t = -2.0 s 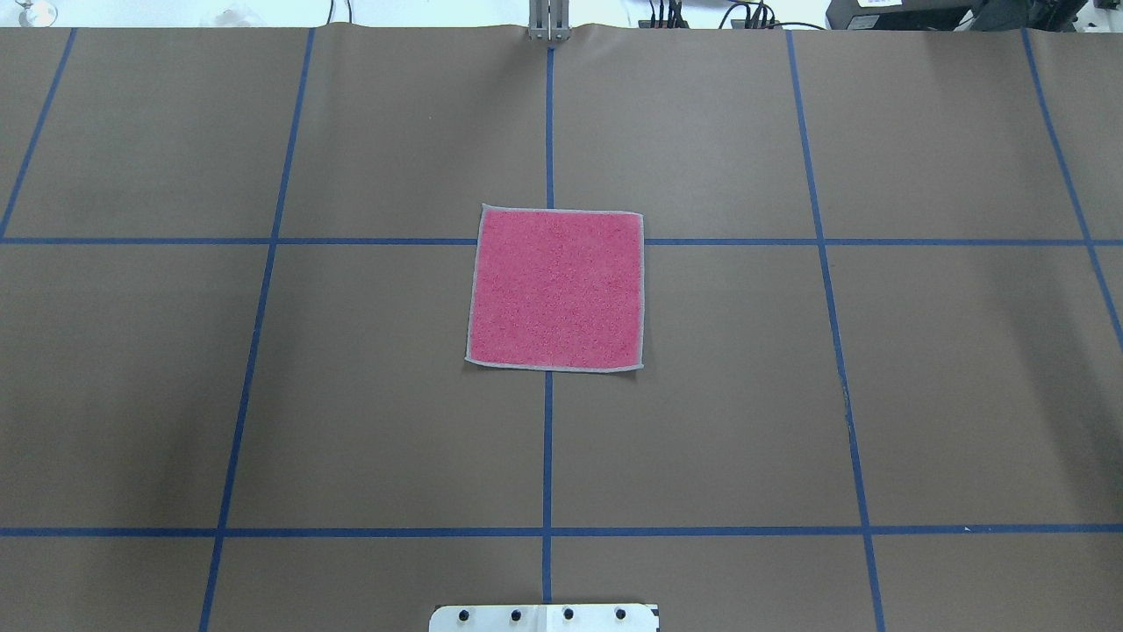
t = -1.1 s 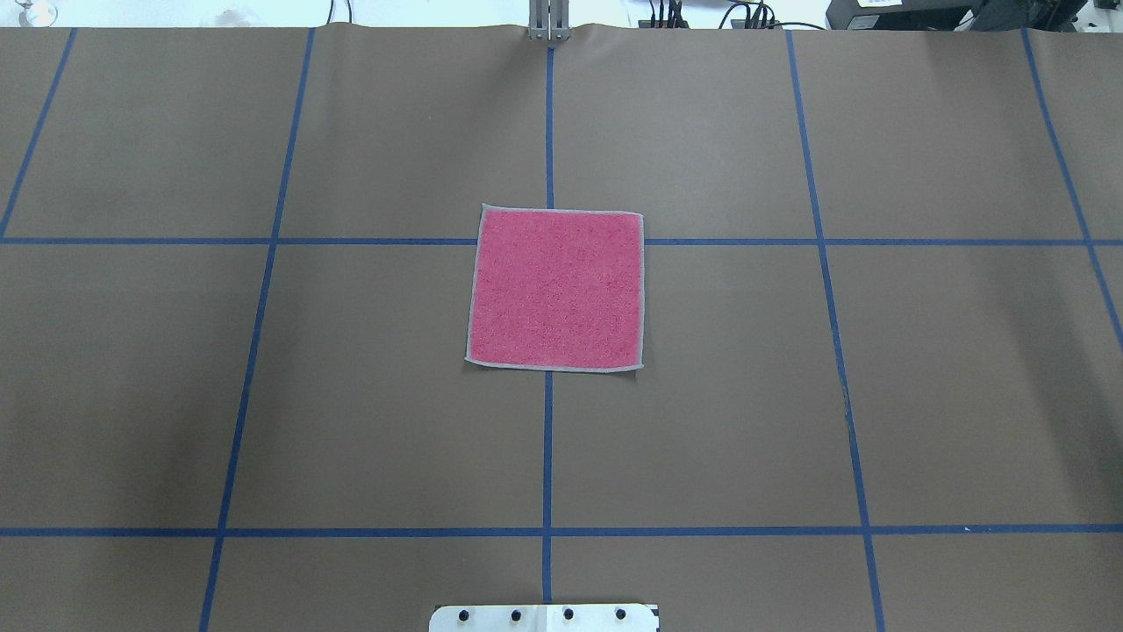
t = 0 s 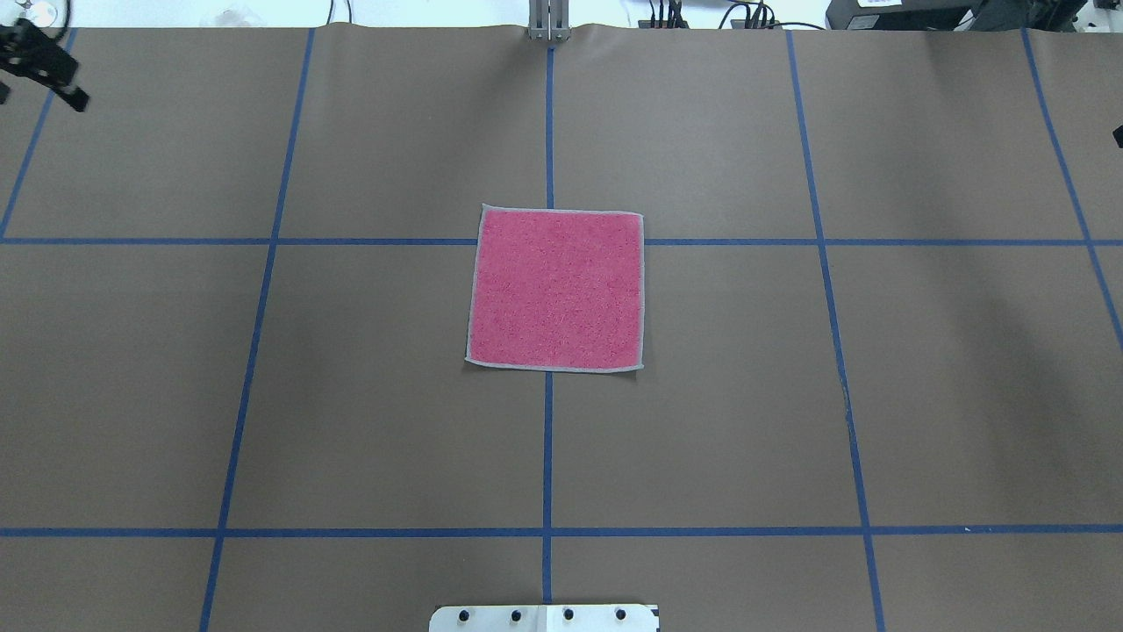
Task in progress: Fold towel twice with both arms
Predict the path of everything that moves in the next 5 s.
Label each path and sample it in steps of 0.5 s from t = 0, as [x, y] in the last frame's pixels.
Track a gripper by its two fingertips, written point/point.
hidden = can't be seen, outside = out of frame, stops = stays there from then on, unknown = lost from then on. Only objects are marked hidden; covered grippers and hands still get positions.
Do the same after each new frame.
robot's left gripper: [16, 103]/[87, 109] [210, 155]/[272, 149] [327, 234]/[385, 212] [420, 314]/[477, 288] [454, 358]/[510, 333] [451, 363]/[507, 338] [458, 362]/[507, 340] [468, 359]/[509, 341] [481, 354]/[504, 344] [494, 347]/[494, 346] [494, 342]/[495, 342]
robot's right gripper: [1120, 141]/outside [1022, 142]/[1081, 148] [954, 151]/[1010, 169] [874, 202]/[929, 214] [804, 221]/[859, 235] [757, 225]/[810, 245] [742, 232]/[796, 253] [740, 234]/[794, 255] [735, 241]/[788, 261] [713, 255]/[767, 276] [647, 284]/[701, 309]

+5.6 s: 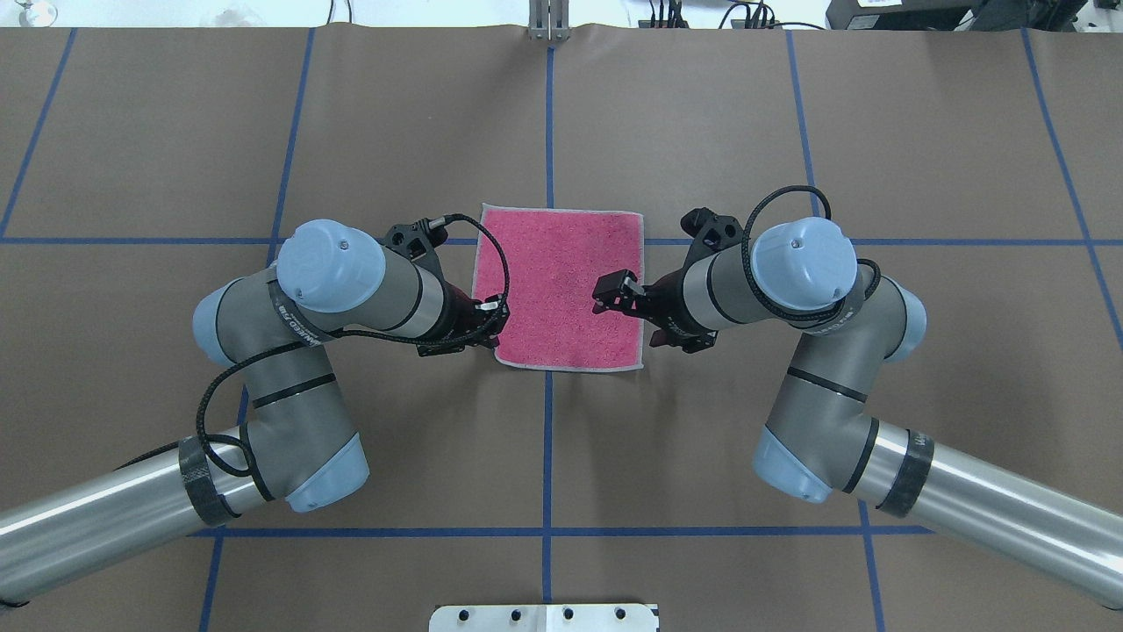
pink and grey towel: [560, 288] [560, 288] [560, 288] [560, 287] [560, 286] [560, 282] [562, 271] [565, 258] [568, 244] stops
robot's left gripper: [495, 340]/[495, 340] [497, 340]/[497, 340] [497, 340]/[497, 340] [497, 340]/[497, 340] [498, 333]/[498, 333] [501, 327]/[501, 327] [493, 302]/[493, 302] [495, 251]/[495, 251] [491, 240]/[492, 239] stops
robot's right gripper: [600, 307]/[652, 337] [599, 325]/[651, 353] [602, 327]/[652, 354] [607, 333]/[641, 351] [627, 345]/[628, 345] [624, 336]/[624, 336] [636, 307]/[637, 307] [645, 284]/[645, 284] [651, 250]/[651, 250] [641, 224]/[642, 224] [640, 216]/[641, 216]

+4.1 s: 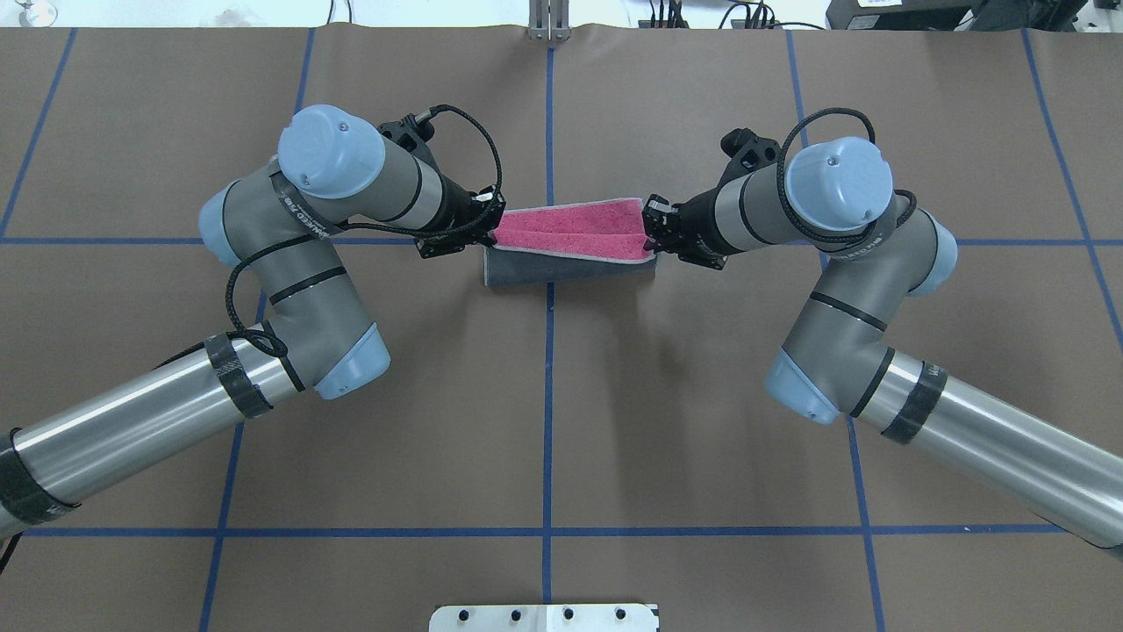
robot's left gripper: [491, 239]/[491, 239] [491, 238]/[492, 238] [488, 234]/[488, 234] [490, 231]/[490, 231] [487, 228]/[488, 228] [485, 227]/[485, 227] [482, 226]/[504, 210] [470, 223]/[511, 193] [437, 174]/[478, 140] [343, 141]/[393, 101] [314, 151]/[364, 113]
robot's right gripper: [649, 244]/[650, 244] [641, 221]/[642, 222] [639, 215]/[640, 215] [635, 212]/[635, 212] [633, 211]/[633, 211] [633, 211]/[634, 211] [622, 200]/[648, 219] [614, 187]/[661, 223] [622, 183]/[670, 218] [643, 215]/[696, 236] [647, 230]/[704, 242]

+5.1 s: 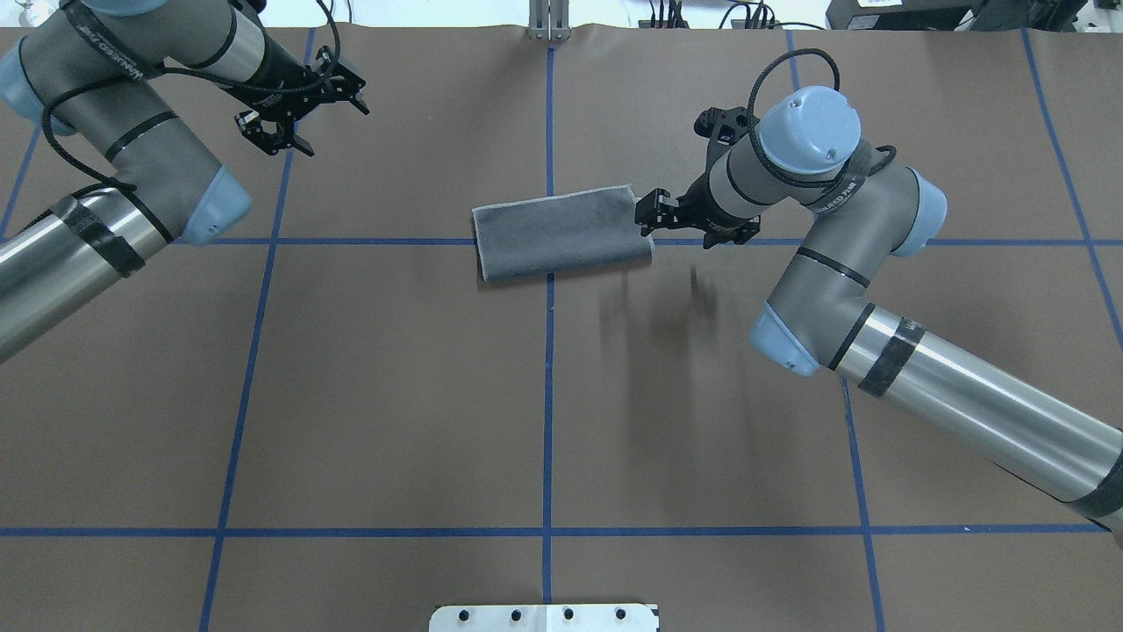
pink and grey towel: [561, 233] [561, 233] [561, 233] [561, 233] [560, 233] [560, 233] [559, 239] [553, 255] [527, 312] [501, 363] [488, 379]
robot's left gripper: [313, 151]/[364, 114] [312, 153]/[363, 115] [312, 152]/[363, 115] [312, 152]/[362, 115] [312, 151]/[362, 113] [310, 147]/[360, 109] [307, 142]/[358, 104] [306, 139]/[356, 100] [303, 136]/[354, 97] [300, 130]/[350, 90] [301, 127]/[352, 87]
robot's right gripper: [645, 230]/[702, 241] [629, 229]/[684, 238] [626, 231]/[672, 238] [625, 231]/[663, 236] [635, 233]/[648, 234] [638, 231]/[639, 231] [639, 236]/[639, 236] [611, 293]/[612, 293] [545, 360]/[545, 360] [463, 420]/[463, 420] [437, 414]/[473, 415]

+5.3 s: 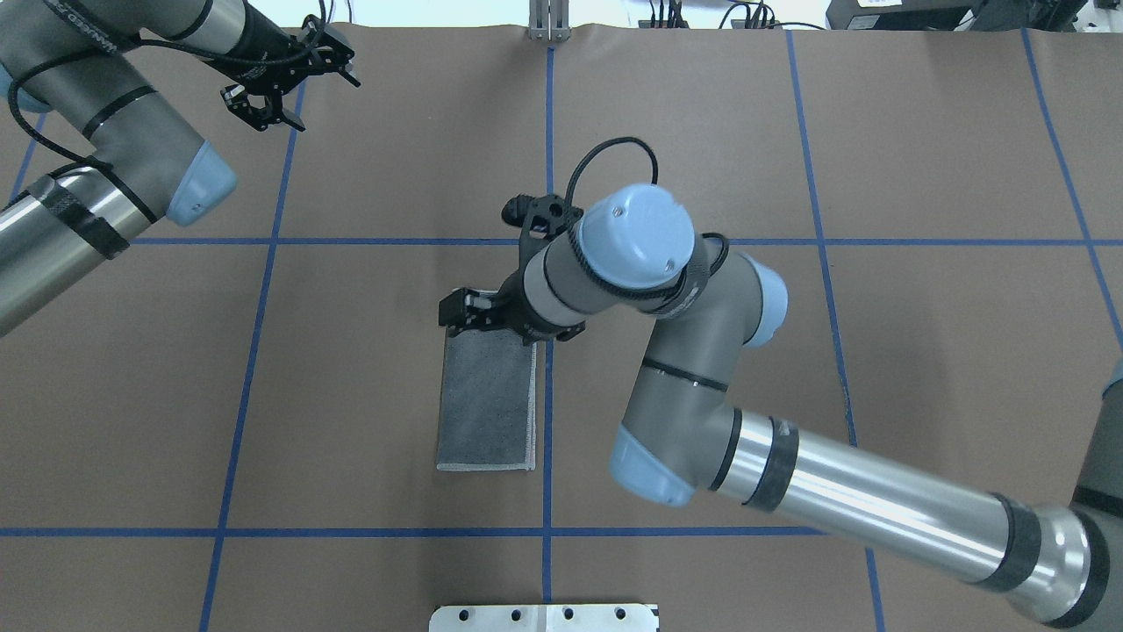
robot's left gripper: [304, 126]/[355, 86] [302, 172]/[353, 126] [360, 326]/[410, 280] [419, 441]/[471, 401] [426, 465]/[479, 427] [426, 468]/[477, 433] [439, 467]/[476, 442] [444, 469]/[477, 446] [467, 458]/[470, 456] [485, 457]/[486, 456] [495, 385]/[496, 384]
robot's right gripper: [457, 329]/[521, 337] [586, 199]/[650, 211] [701, 161]/[762, 171] [728, 166]/[789, 177] [731, 166]/[791, 177] stops

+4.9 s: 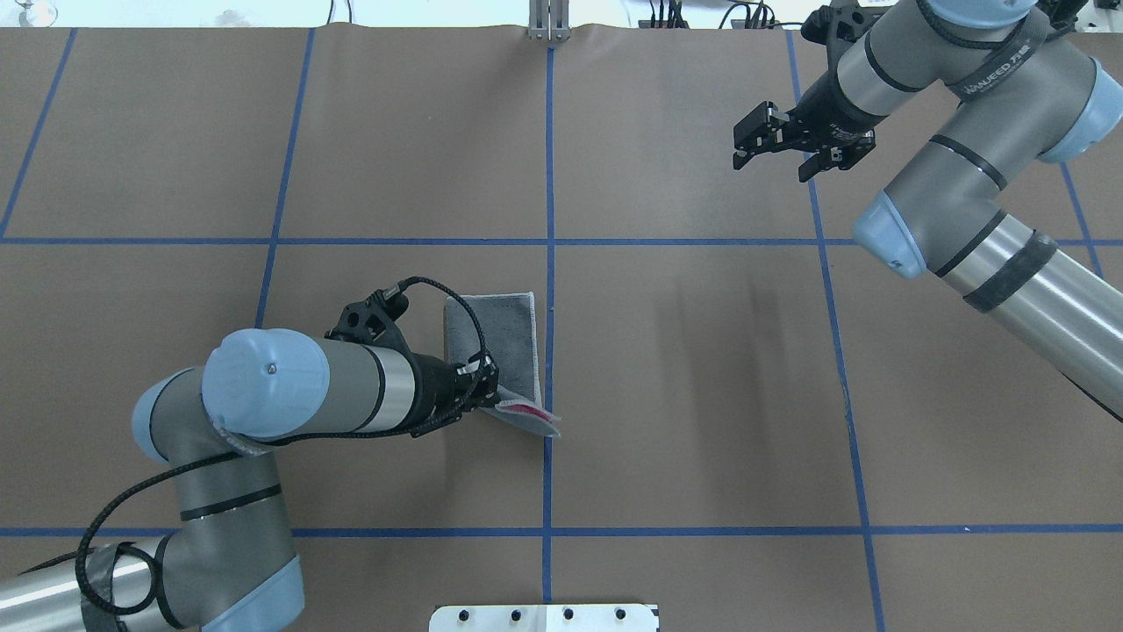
pink and grey towel: [495, 362] [491, 348] [488, 335] [486, 327] [485, 323] stops
robot's left gripper: [494, 400]/[495, 399] [482, 322]/[483, 321] [469, 306]/[470, 305] [470, 297]/[471, 296] [471, 288]/[472, 287] [457, 294]/[482, 267] [458, 293]/[500, 248] [446, 272]/[486, 227] [449, 266]/[489, 222] [435, 245]/[476, 201] [336, 165]/[382, 122]
robot's right gripper: [738, 164]/[798, 176] [738, 166]/[798, 177] [738, 167]/[798, 178] [739, 168]/[799, 179] [740, 169]/[800, 179] [740, 169]/[800, 179] [744, 170]/[803, 180] [742, 168]/[801, 178] [743, 169]/[802, 178] [746, 157]/[806, 167] [798, 133]/[859, 137]

